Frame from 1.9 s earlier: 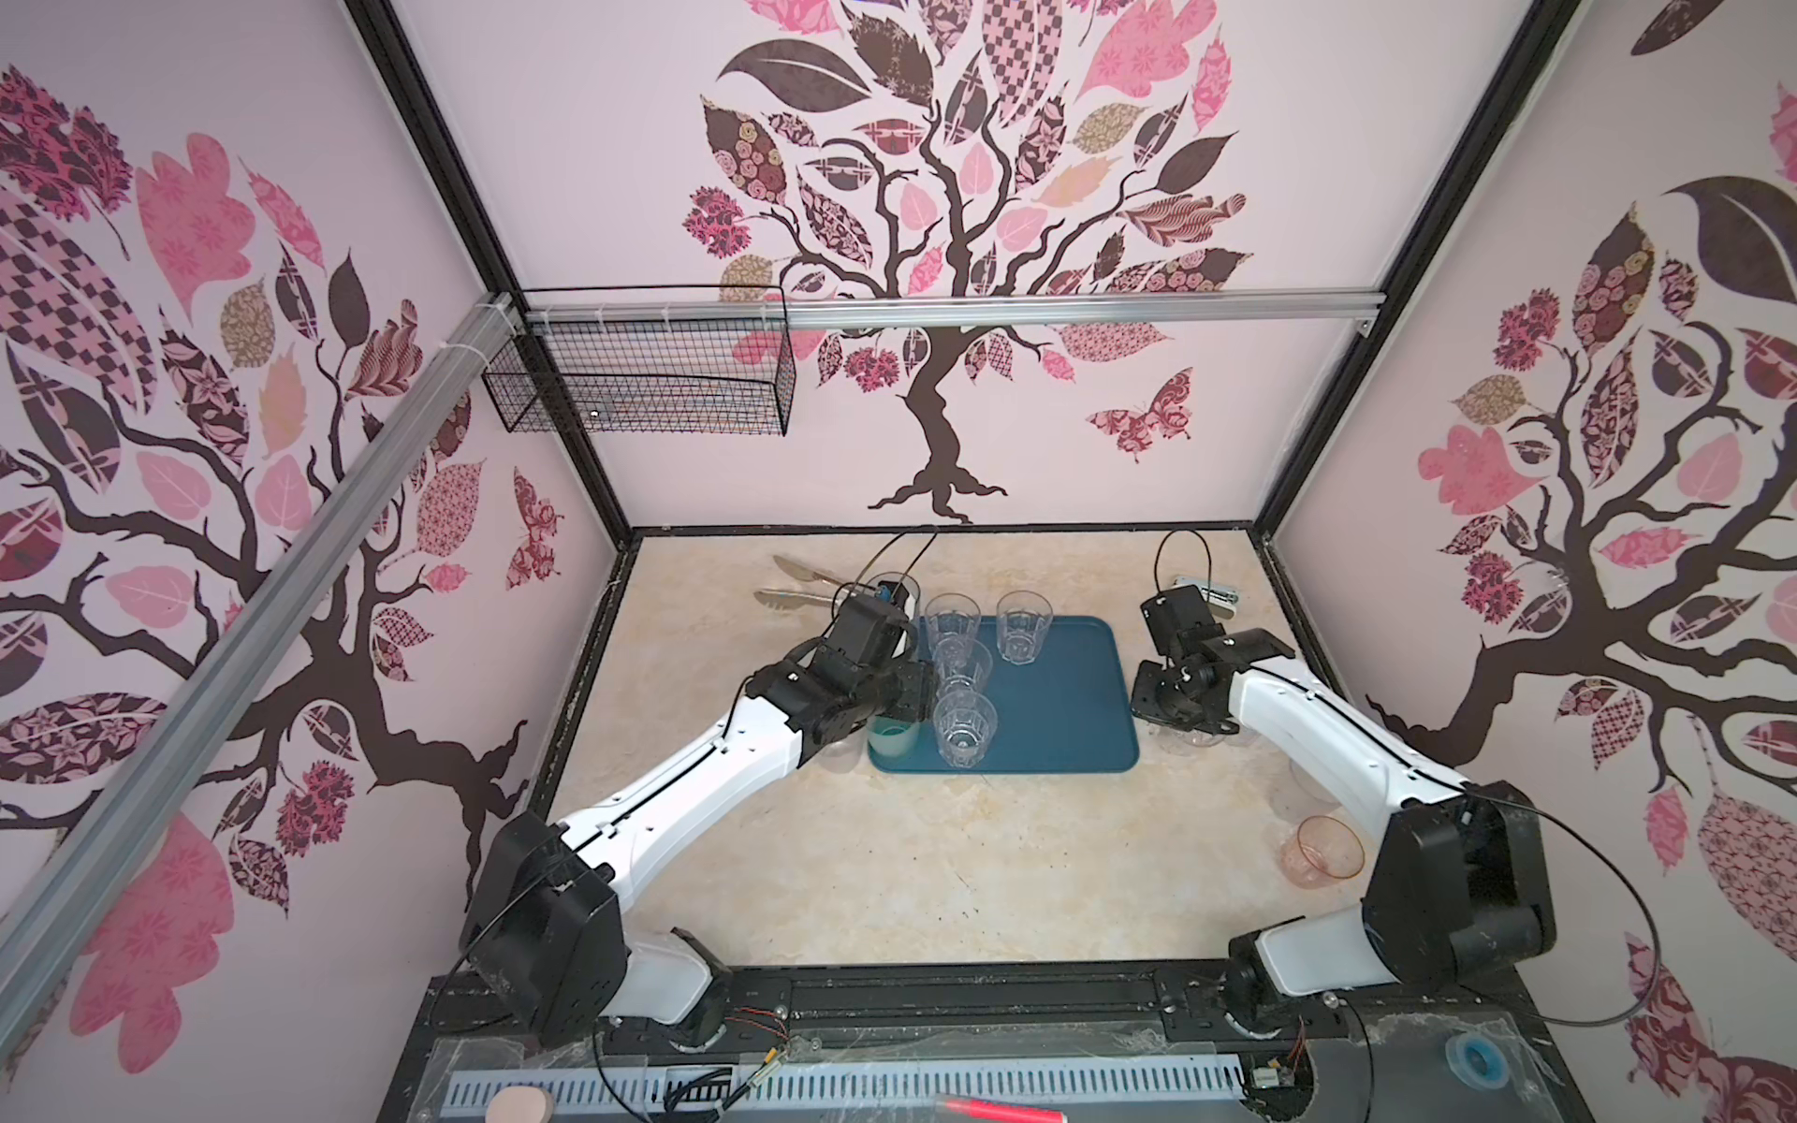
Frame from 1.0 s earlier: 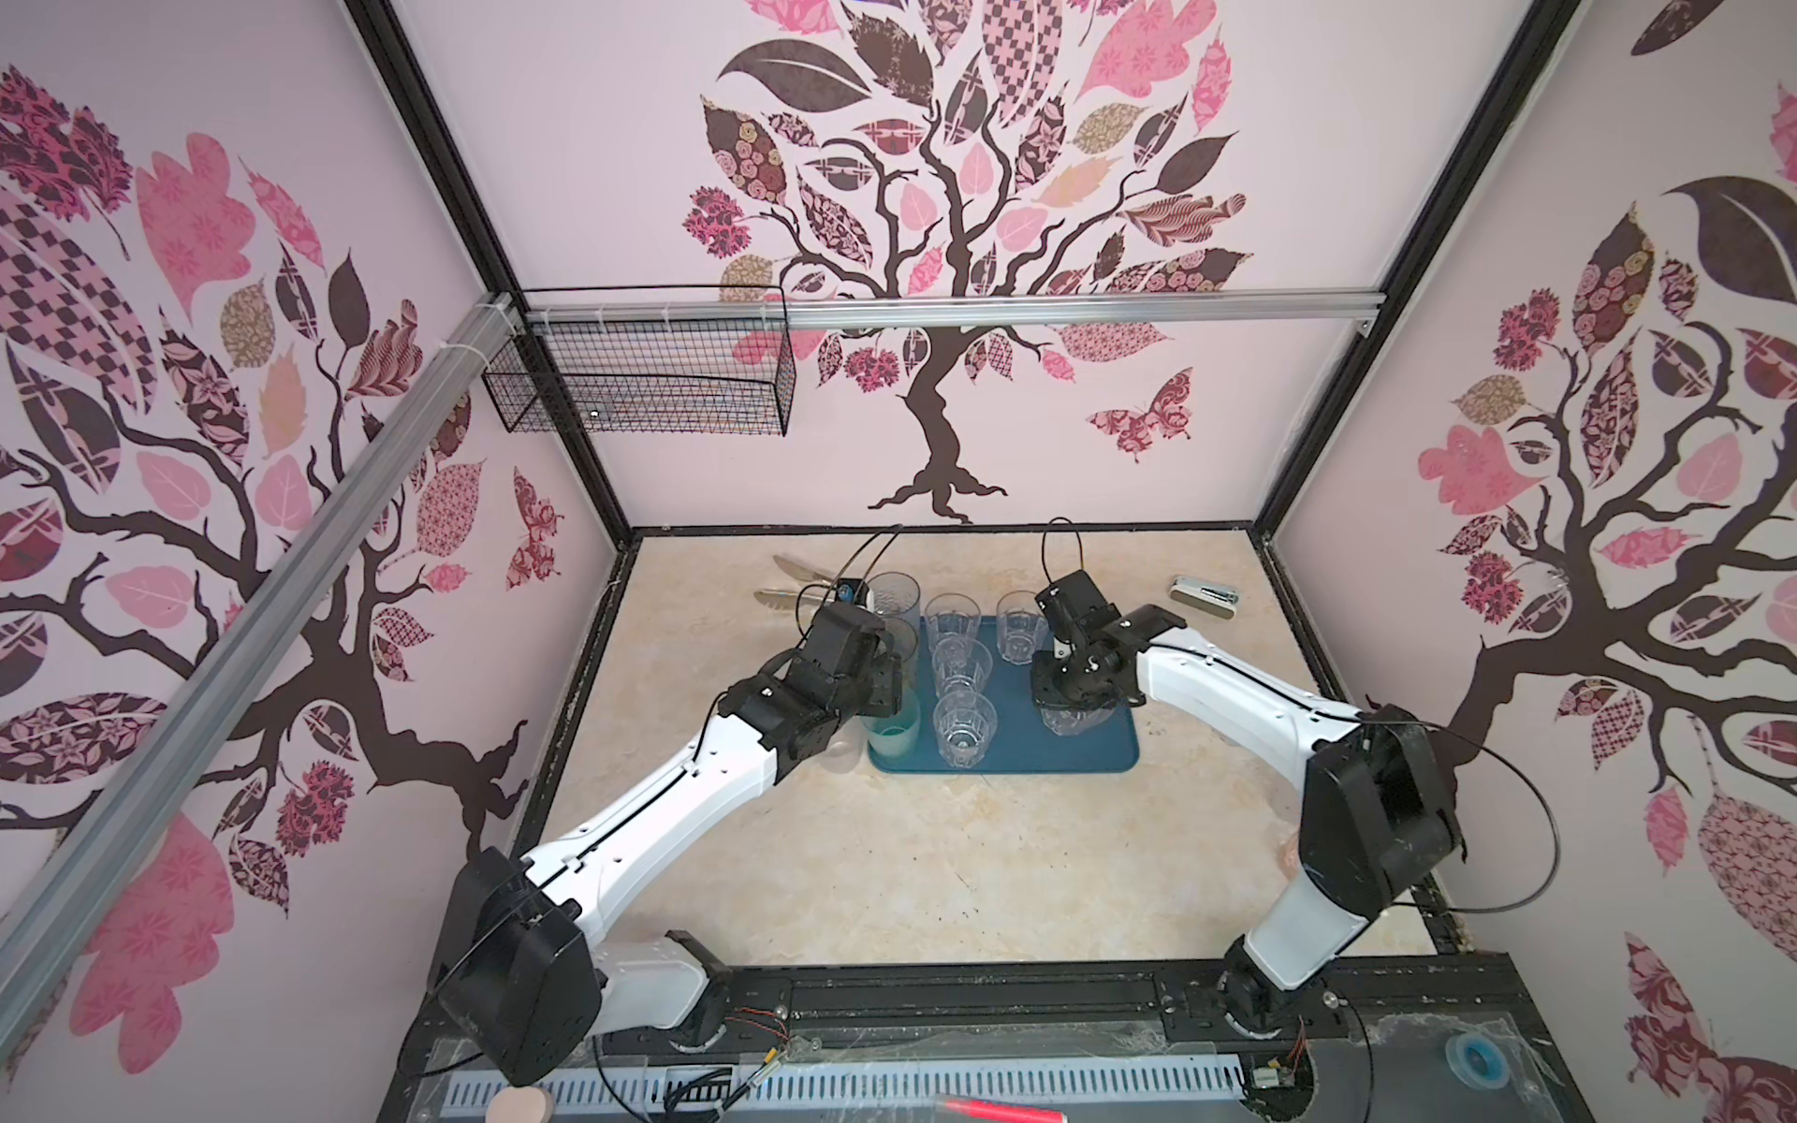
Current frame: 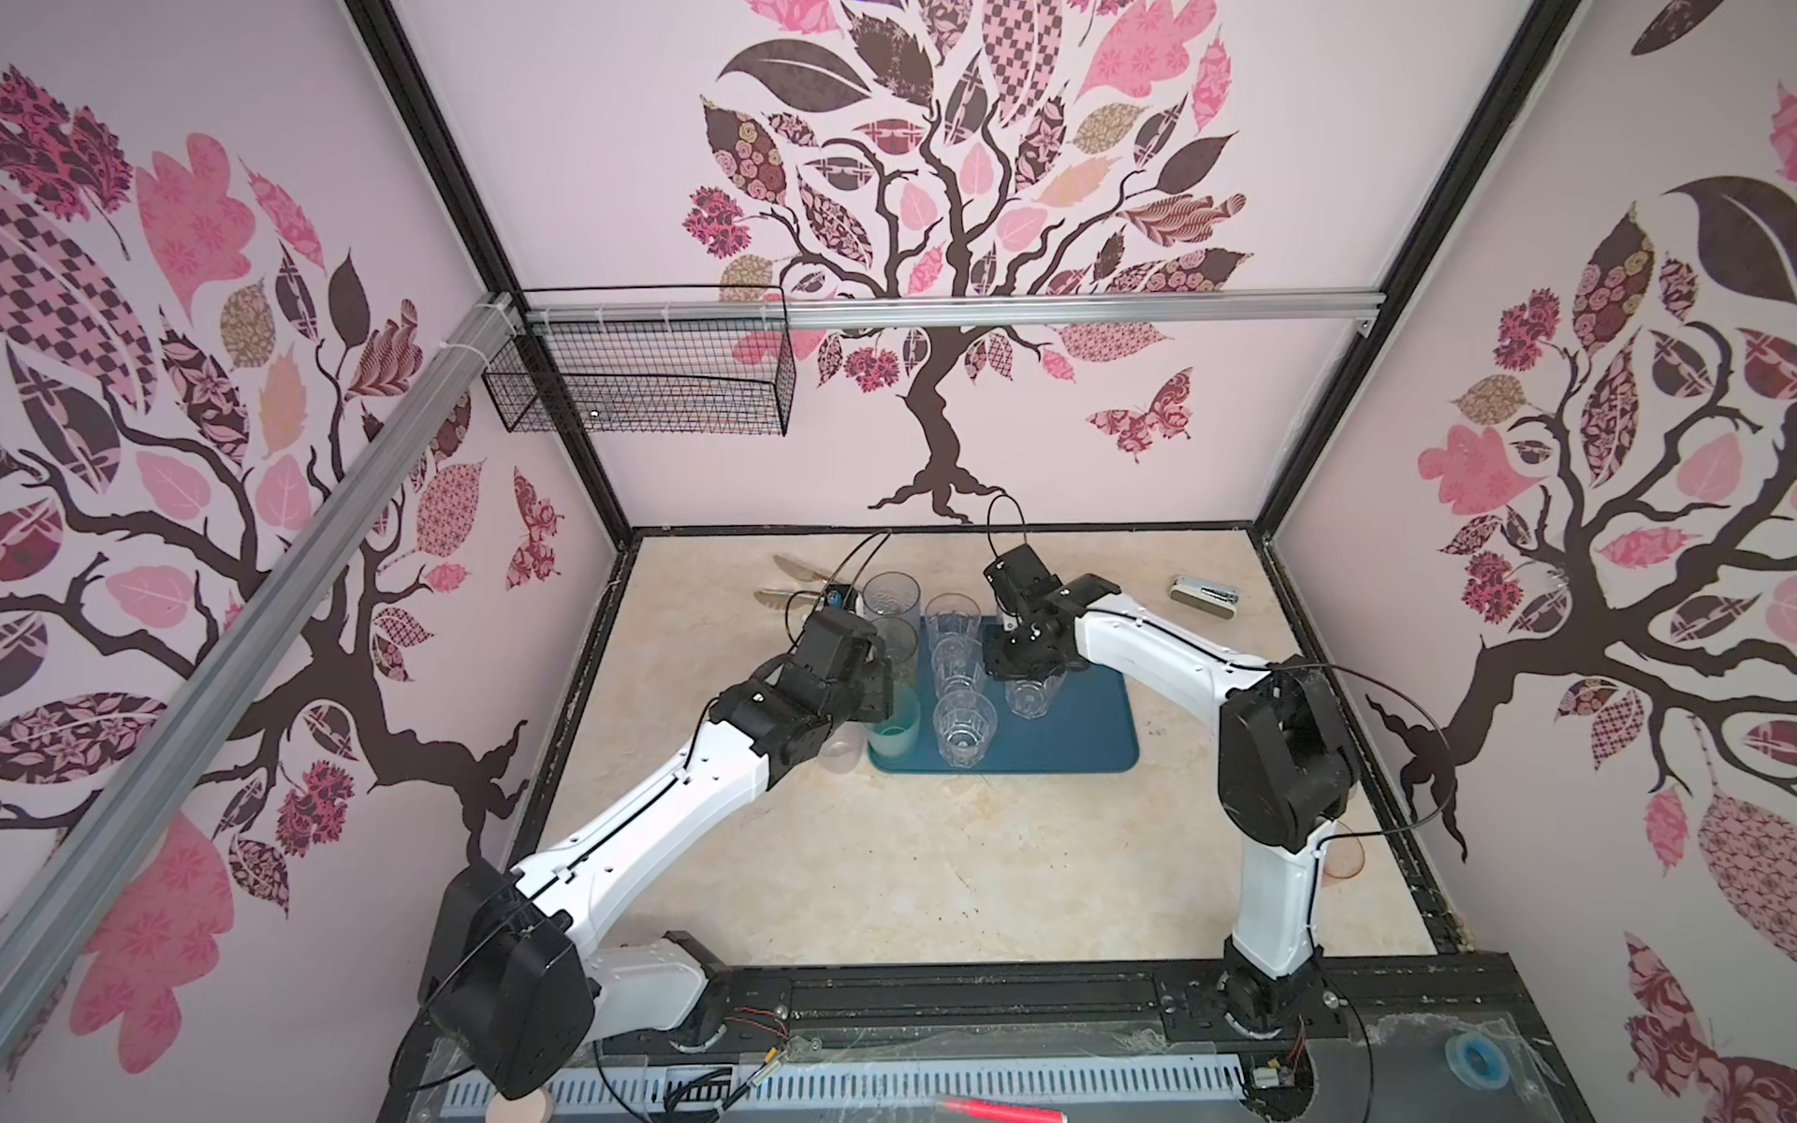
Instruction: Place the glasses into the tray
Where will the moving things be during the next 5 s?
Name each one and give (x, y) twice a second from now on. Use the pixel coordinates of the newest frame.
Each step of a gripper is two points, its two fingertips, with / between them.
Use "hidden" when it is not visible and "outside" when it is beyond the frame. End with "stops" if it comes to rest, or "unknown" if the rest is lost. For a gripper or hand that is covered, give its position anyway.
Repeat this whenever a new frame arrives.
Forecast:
robot's left gripper: (841, 671)/(888, 674) (841, 678)/(890, 682) (847, 681)/(897, 687) (847, 677)/(897, 683) (841, 676)/(891, 682) (823, 680)/(874, 684) (827, 689)/(876, 692) (810, 690)/(859, 689) (771, 720)/(816, 712) (774, 726)/(817, 716) (809, 725)/(853, 722)
robot's right gripper: (992, 668)/(1009, 668) (1061, 667)/(1093, 678) (1038, 674)/(1067, 692) (1012, 676)/(1039, 695) (1009, 672)/(1038, 689) (1040, 590)/(1075, 614) (1008, 585)/(1041, 609) (1007, 590)/(1042, 612) (1047, 637)/(1086, 658) (1164, 652)/(1212, 678) (1212, 655)/(1257, 686)

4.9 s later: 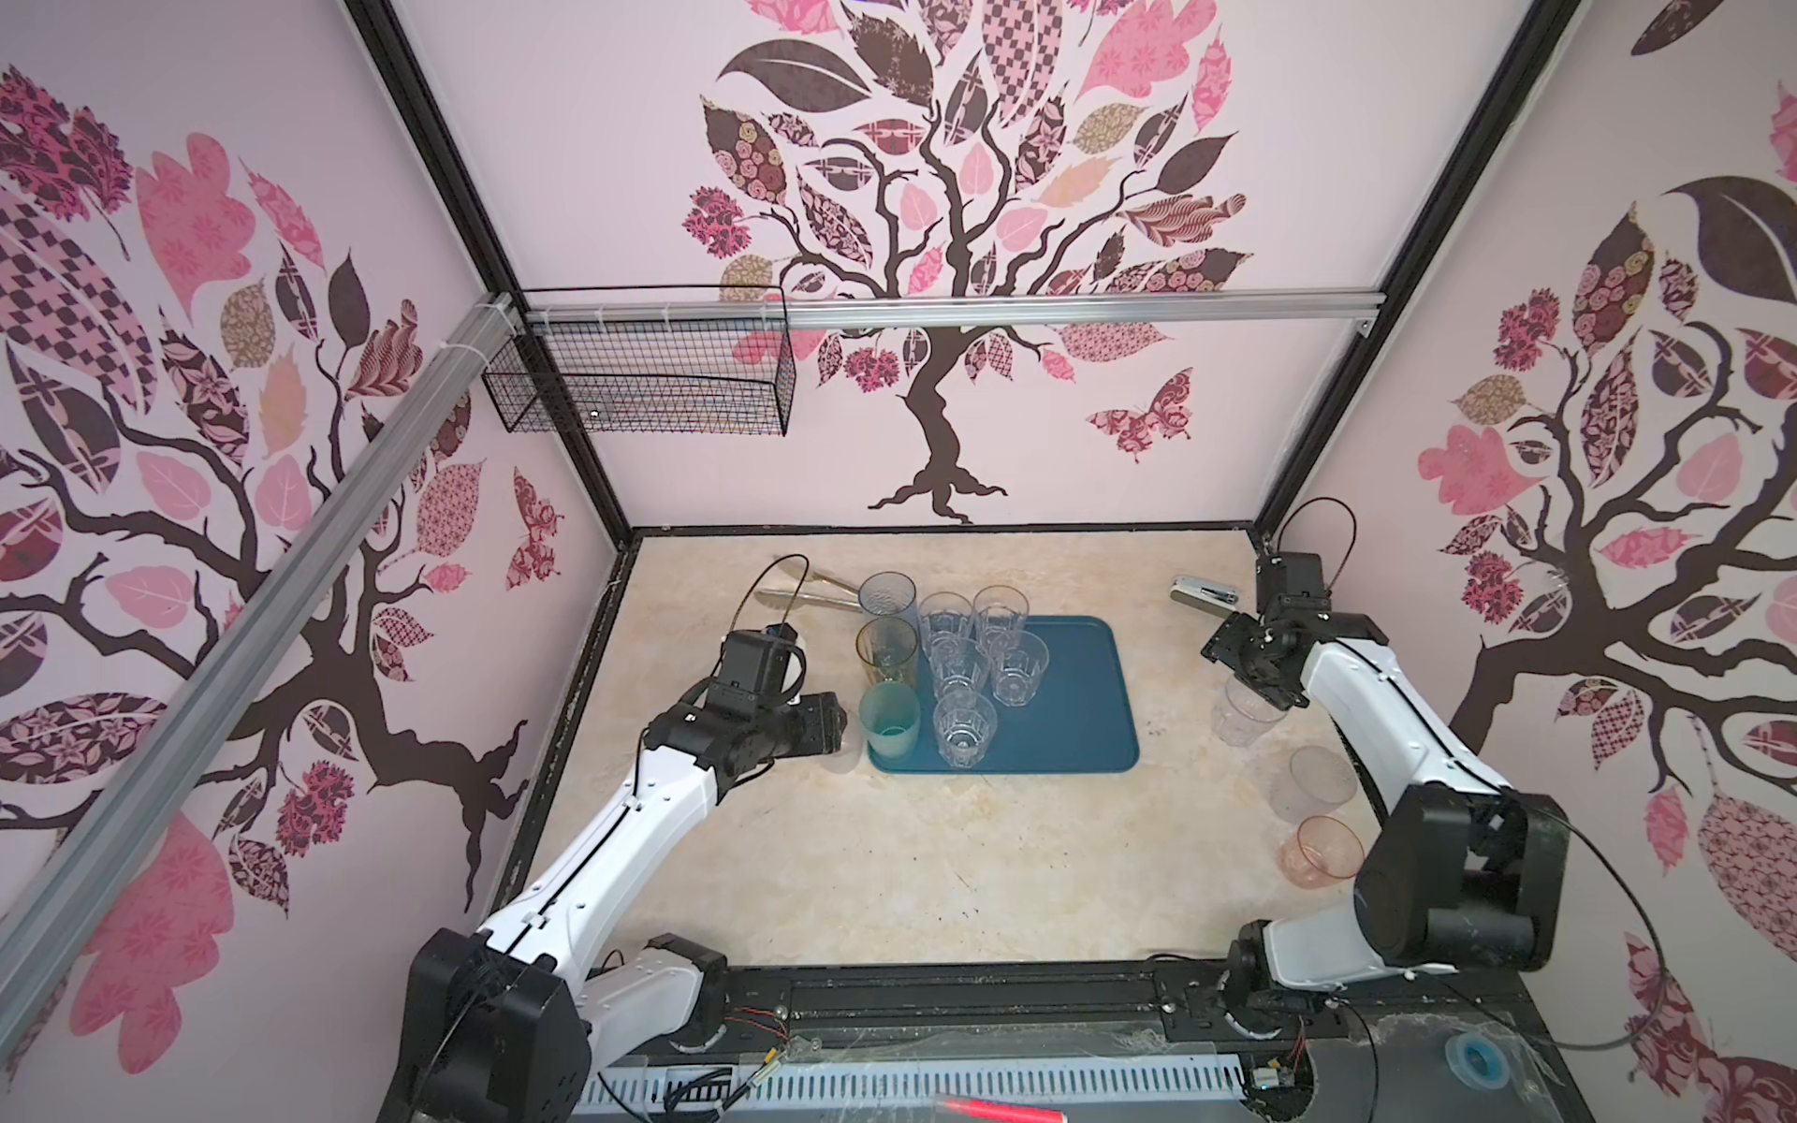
clear faceted glass: (1244, 713) (1239, 715) (1230, 710) (1147, 712) (1084, 728) (1044, 739) (1032, 734) stops
robot's left gripper: (801, 724)/(845, 720) (817, 729)/(860, 727) (822, 731)/(865, 728) (827, 716)/(868, 711) (828, 709)/(869, 703) (826, 705)/(867, 698) (826, 705)/(867, 698) (816, 700)/(857, 695) (854, 701)/(896, 703) (854, 700)/(897, 701) (809, 684)/(857, 691)
robot's right gripper: (1217, 650)/(1263, 682) (1198, 686)/(1228, 706) (1205, 688)/(1211, 692) (1127, 668)/(1132, 670) (1042, 750)/(1047, 750) (1011, 742)/(1016, 741) (998, 741)/(1015, 739) (1045, 681)/(1080, 688) (1047, 718)/(1080, 733) (1023, 723)/(1052, 738) (1042, 693)/(1079, 705)

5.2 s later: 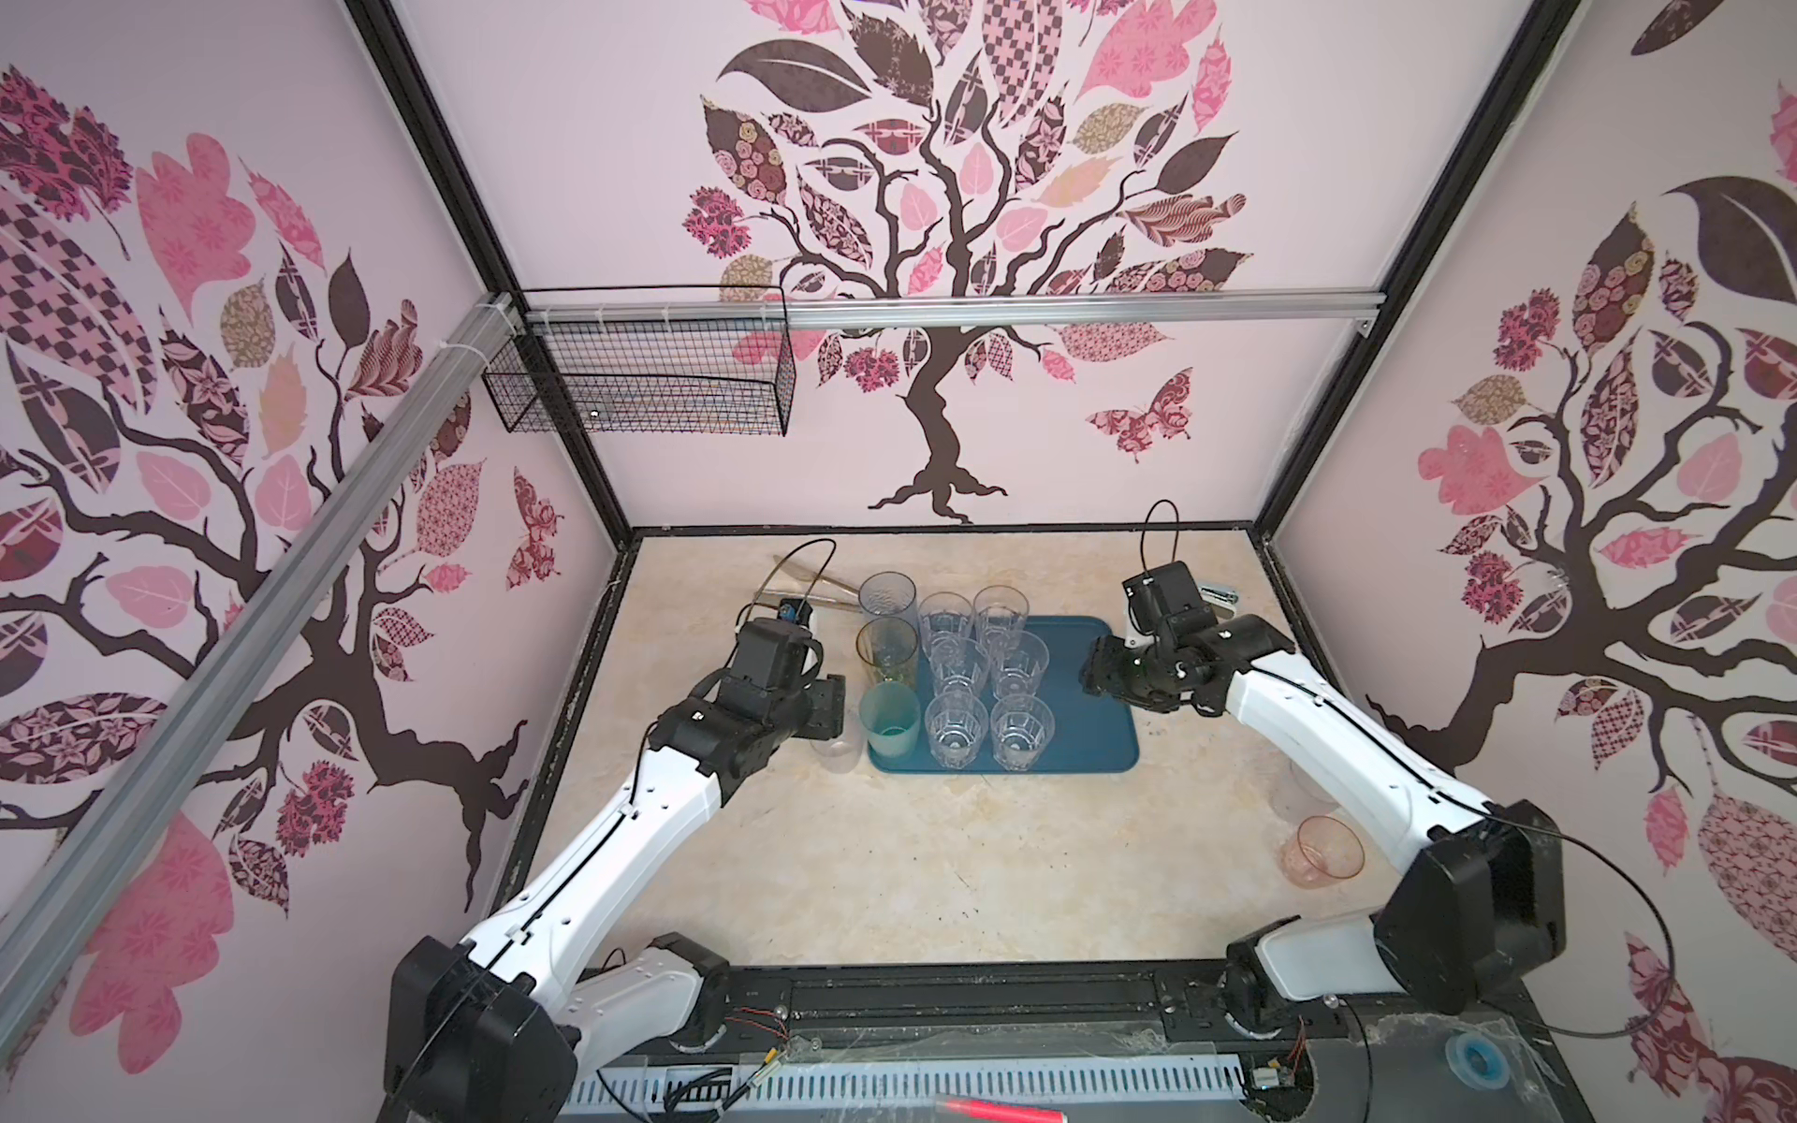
tall frosted glass: (1308, 783) (1308, 783) (1308, 783) (1308, 783) (1303, 778) (1294, 768) (1280, 749) (1240, 722) (1165, 693) (1114, 674) (1081, 654)
robot's left gripper: (793, 687)/(841, 692) (784, 709)/(828, 702) (856, 700)/(900, 703) stops
robot's right gripper: (1078, 677)/(1118, 688) (1117, 674)/(1158, 689) (1236, 676)/(1280, 708) (1286, 697)/(1322, 739) (1278, 709)/(1310, 752) (1264, 723)/(1286, 753) (1263, 723)/(1267, 729) (1219, 695)/(1222, 699) (1137, 685)/(1142, 687) (1078, 699)/(1082, 700) (1057, 642)/(1061, 643)

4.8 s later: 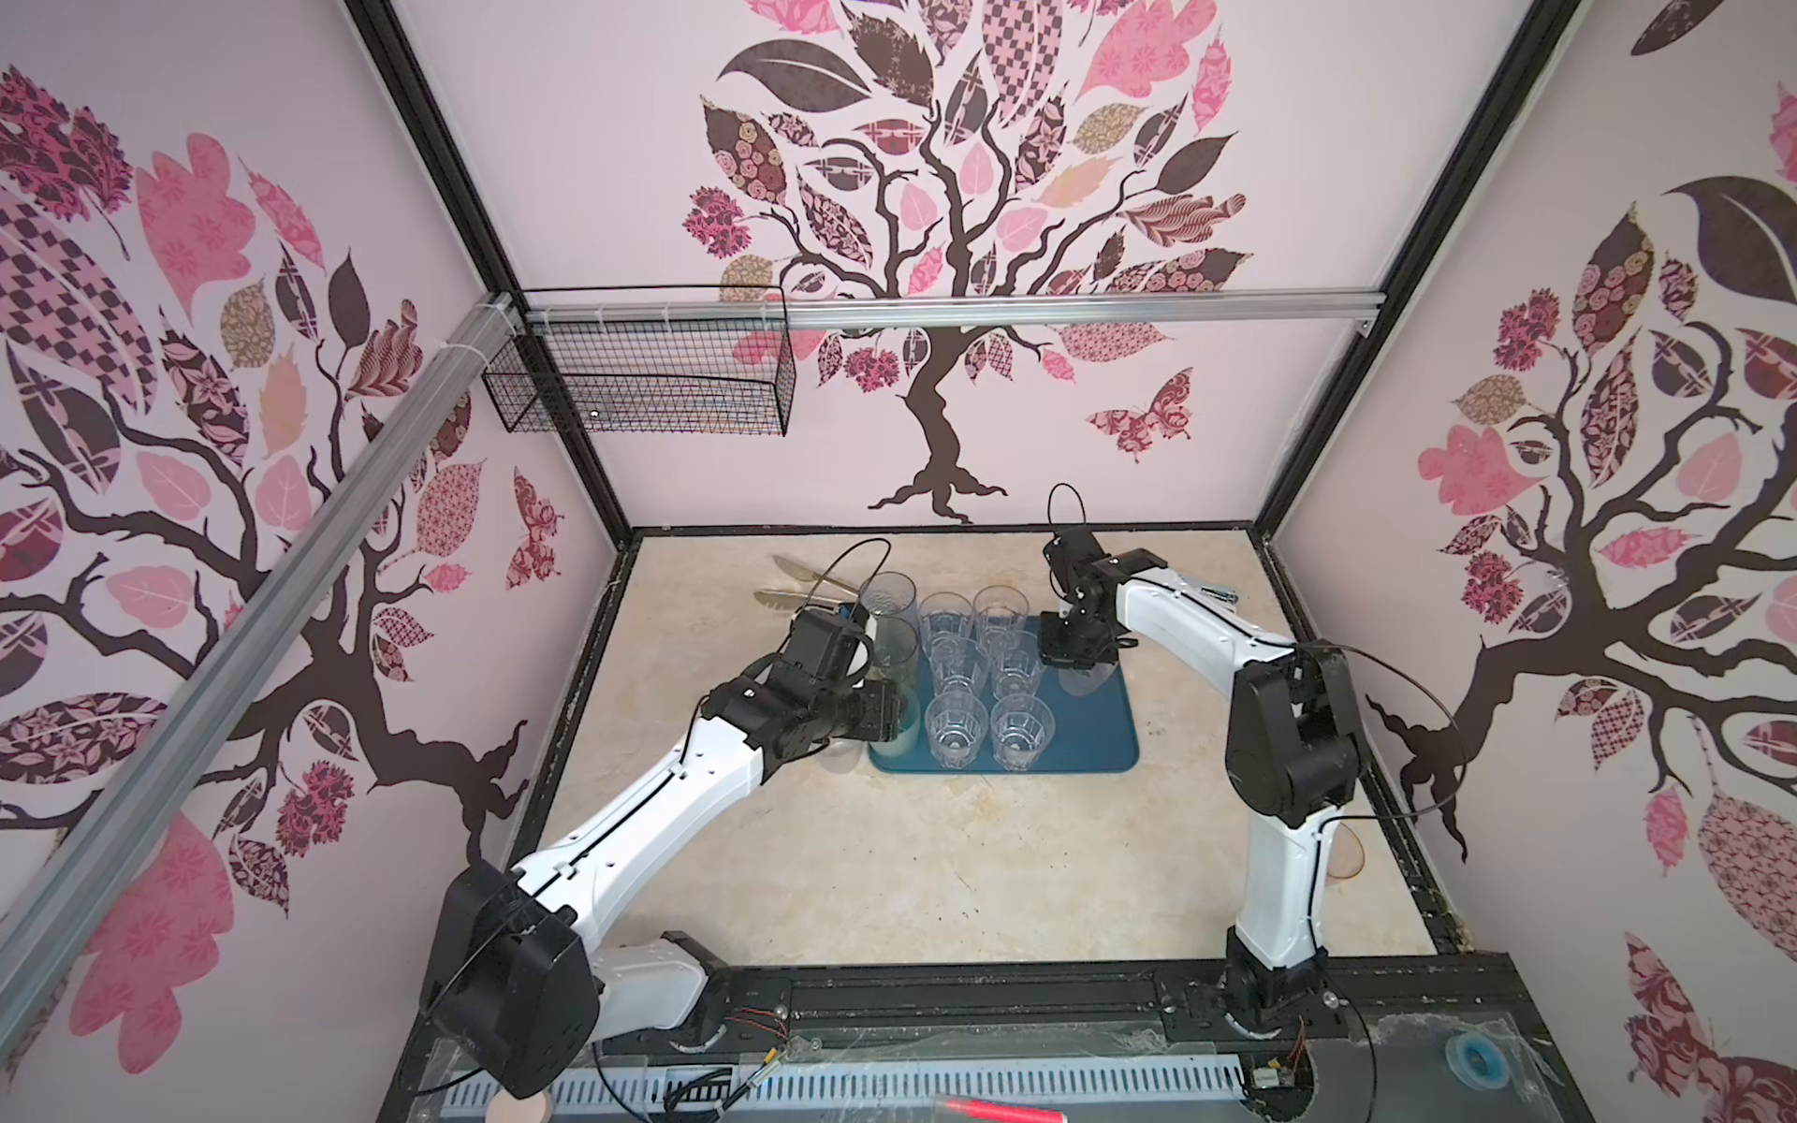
robot's left gripper: (861, 702)/(905, 706) (859, 702)/(903, 706) (858, 703)/(902, 707) (856, 702)/(901, 705) (814, 685)/(867, 688) (809, 682)/(863, 684) (895, 713)/(946, 728) (937, 700)/(987, 720) stops
robot's right gripper: (1058, 662)/(1062, 663) (1056, 632)/(1060, 632) (1040, 626)/(1060, 629) (1034, 622)/(1062, 626) (1063, 604)/(1100, 610) (1150, 695)/(1196, 708) (1205, 750)/(1265, 782) (1258, 758)/(1321, 819) (1271, 772)/(1320, 836) (1266, 781)/(1295, 822) (1265, 794)/(1277, 812)

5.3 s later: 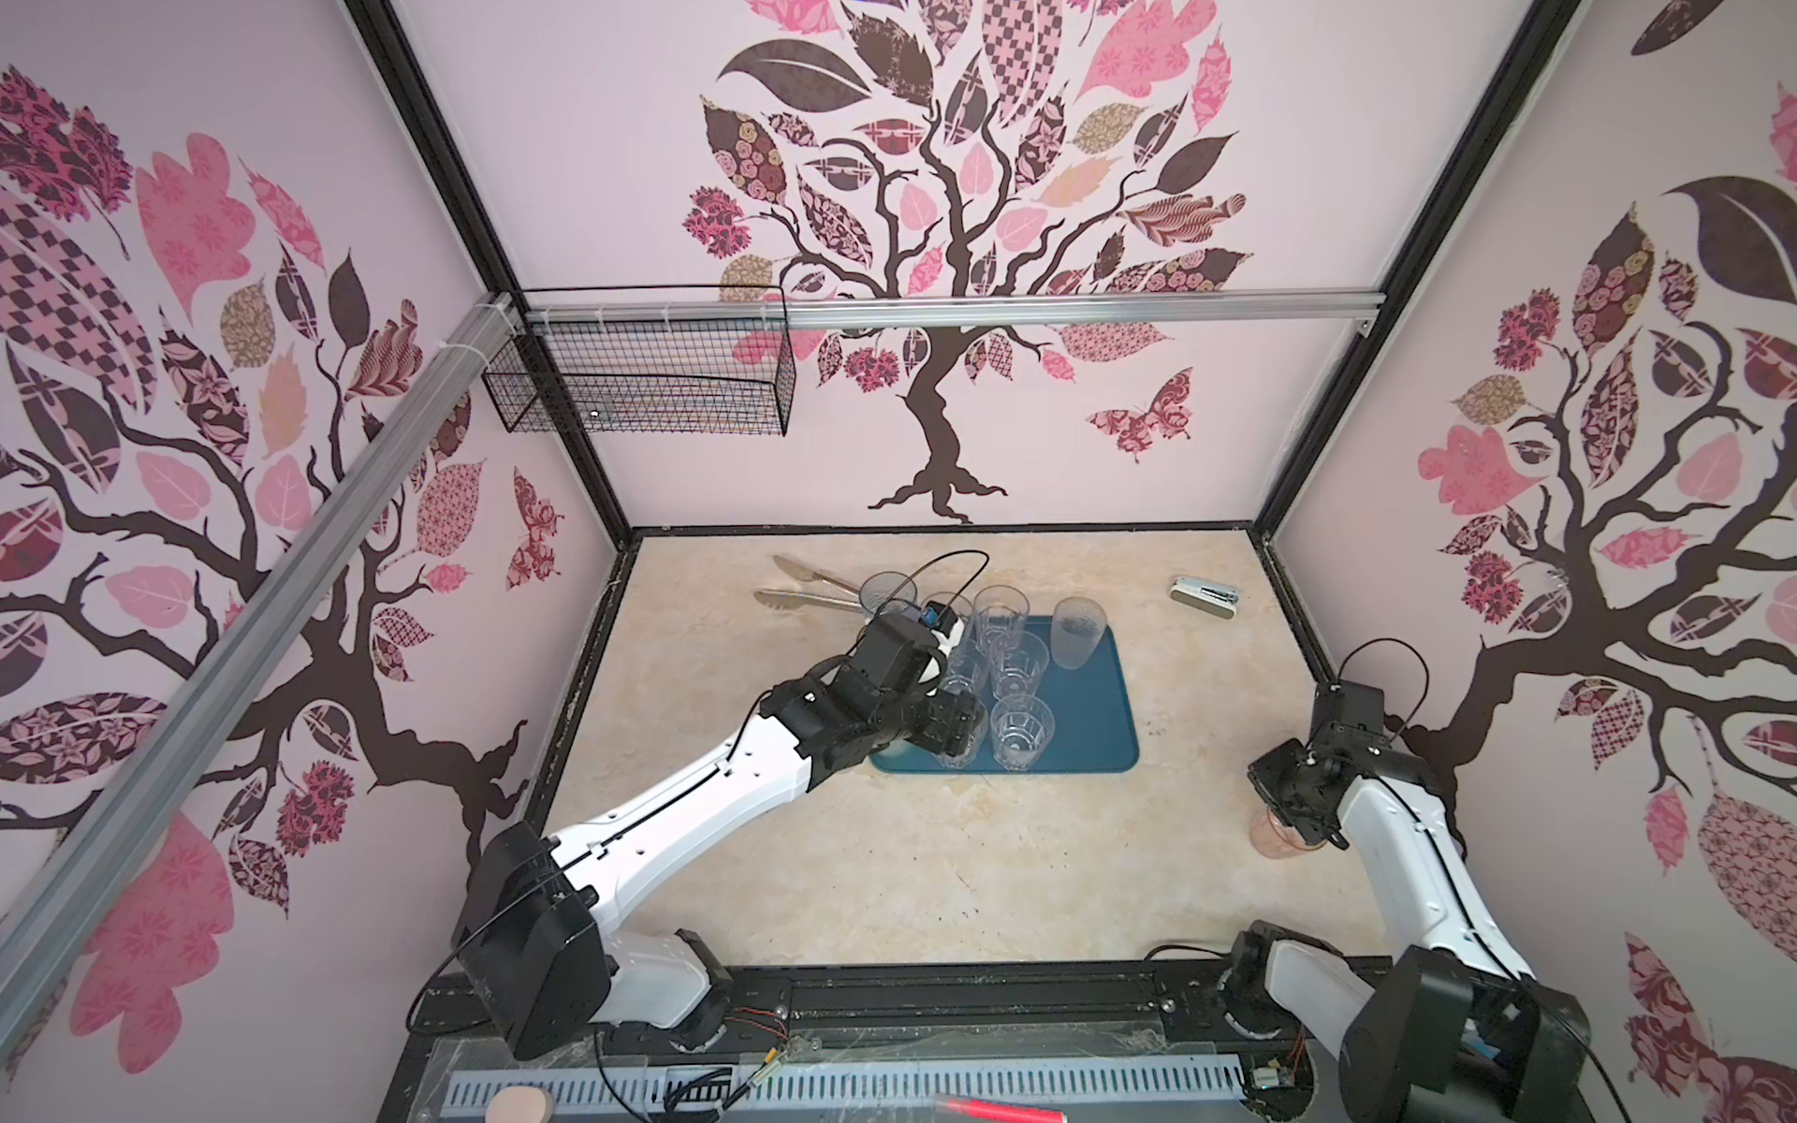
pink glass: (1286, 825) (1191, 719) (1101, 696) (1081, 682) (1079, 682) (1078, 682) hidden hidden hidden hidden (1078, 682)
frosted white glass: hidden (837, 738) (837, 738) (837, 738) (837, 738) (837, 738) (837, 738) (837, 738) (837, 737) (828, 732) (804, 711)
robot's left gripper: (929, 692)/(980, 713) (907, 678)/(960, 697) (870, 676)/(925, 690) (871, 677)/(926, 691) (868, 676)/(923, 690) (767, 681)/(822, 681) (761, 741)/(797, 728) (790, 748)/(820, 739) (803, 742)/(818, 737) (802, 737)/(805, 736) (771, 735)/(774, 735)
robot's right gripper: (1268, 793)/(1272, 799) (1168, 704)/(1171, 705) (1079, 687)/(1081, 687) (1060, 674)/(1062, 674) (1050, 673)/(1068, 671) (1054, 662)/(1078, 664) (1028, 689)/(1051, 692) stops

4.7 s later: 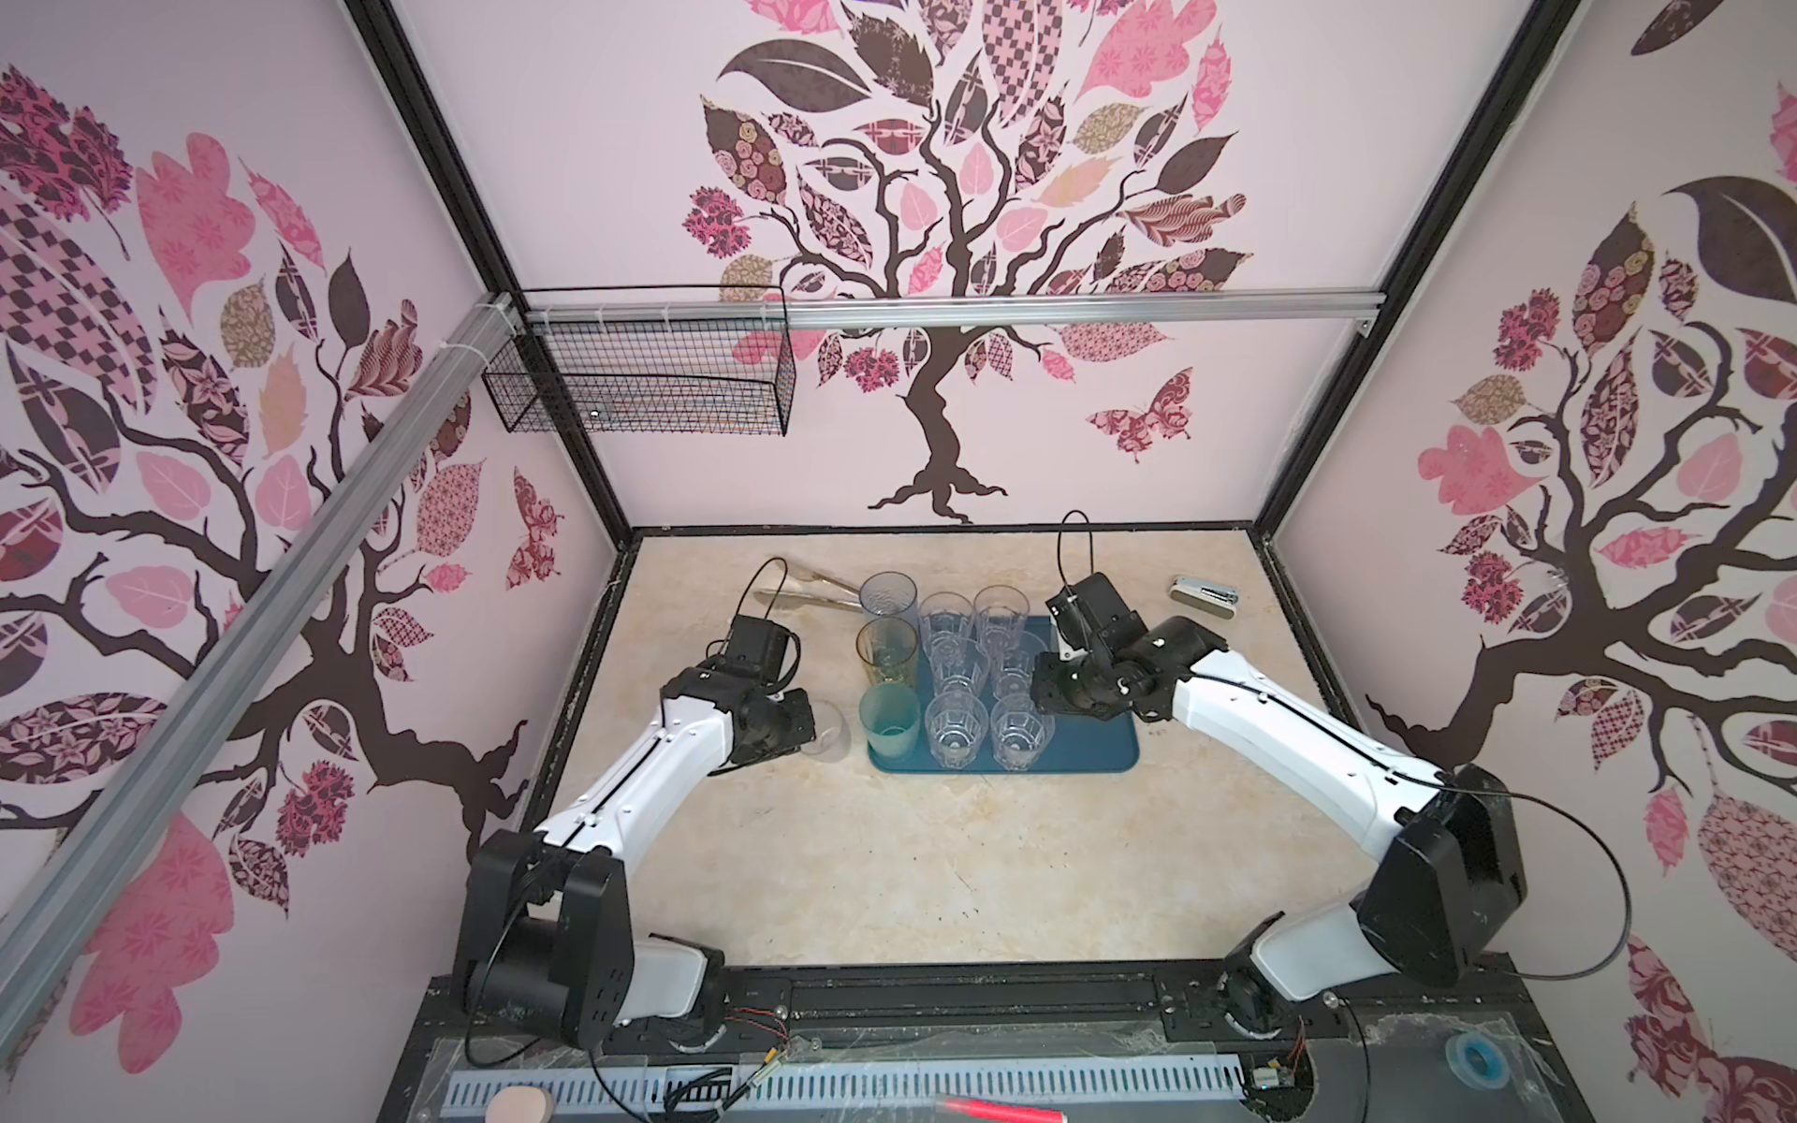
frosted white glass: (823, 730) (792, 699) (916, 671) (1058, 685) (1097, 716) (1092, 731) stops
robot's left gripper: (793, 737)/(796, 736) (761, 705)/(764, 705) (873, 653)/(876, 653) (1050, 672)/(1052, 673) (1070, 699)/(1073, 700) (1062, 714)/(1064, 716) (1063, 715)/(1066, 717) (1065, 697)/(1079, 704) (1066, 686)/(1081, 695) (1063, 661)/(1089, 675) (1046, 655)/(1079, 673)
robot's right gripper: (1032, 692)/(1057, 694) (1041, 679)/(1065, 681) (1107, 646)/(1131, 654) (1188, 657)/(1210, 674) (1189, 659)/(1211, 675) (1181, 666)/(1202, 683) (1178, 666)/(1199, 682) (1174, 662)/(1194, 678) (1167, 664)/(1187, 680) (1148, 670)/(1170, 685) (1142, 669)/(1171, 688)

